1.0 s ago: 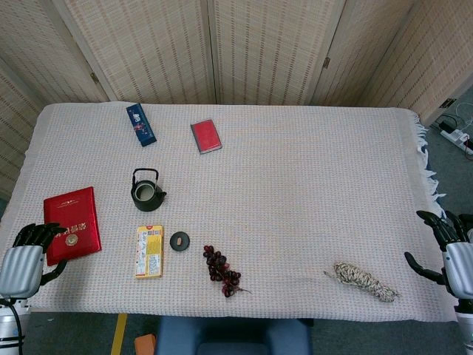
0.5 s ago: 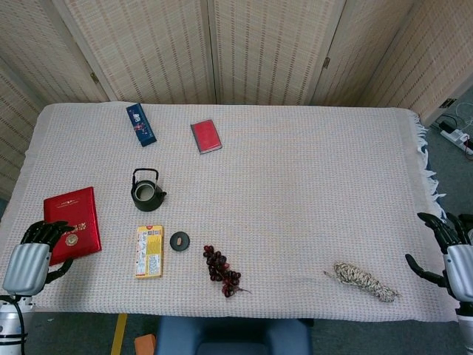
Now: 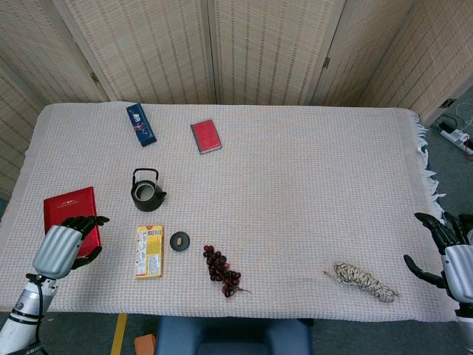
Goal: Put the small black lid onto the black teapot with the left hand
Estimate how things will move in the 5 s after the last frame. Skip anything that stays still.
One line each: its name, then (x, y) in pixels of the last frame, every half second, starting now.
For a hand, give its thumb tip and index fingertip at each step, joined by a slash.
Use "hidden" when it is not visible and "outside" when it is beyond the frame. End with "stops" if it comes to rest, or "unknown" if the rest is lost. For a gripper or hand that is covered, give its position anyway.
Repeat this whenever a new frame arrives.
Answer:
small black lid: (180, 241) (180, 241) (180, 241) (180, 241) (180, 241) (179, 240) (173, 226) (160, 202) (144, 192) stops
left hand: (101, 248)/(109, 220) (144, 250)/(161, 225) (167, 251)/(187, 227) (173, 251)/(192, 229) (173, 251)/(189, 231) (172, 248)/(187, 231) (167, 236)/(181, 217) (154, 212)/(167, 191) (139, 202)/(149, 181) (136, 201)/(144, 180) (138, 202)/(148, 177)
right hand: (405, 256)/(415, 214) (406, 256)/(414, 214) (406, 256)/(415, 214) (408, 256)/(417, 215) (410, 258)/(420, 216) (412, 258)/(422, 217) stops

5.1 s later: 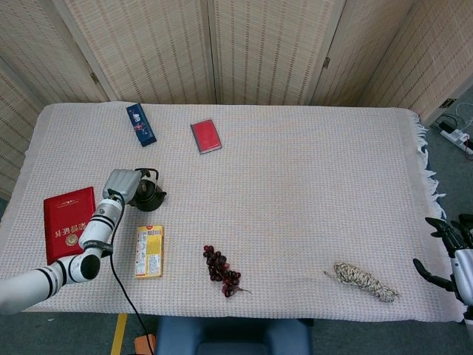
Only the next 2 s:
left hand: (138, 203)/(149, 176) (137, 209)/(152, 180) (137, 211)/(147, 185) (136, 208)/(146, 180) (111, 211)/(117, 180)

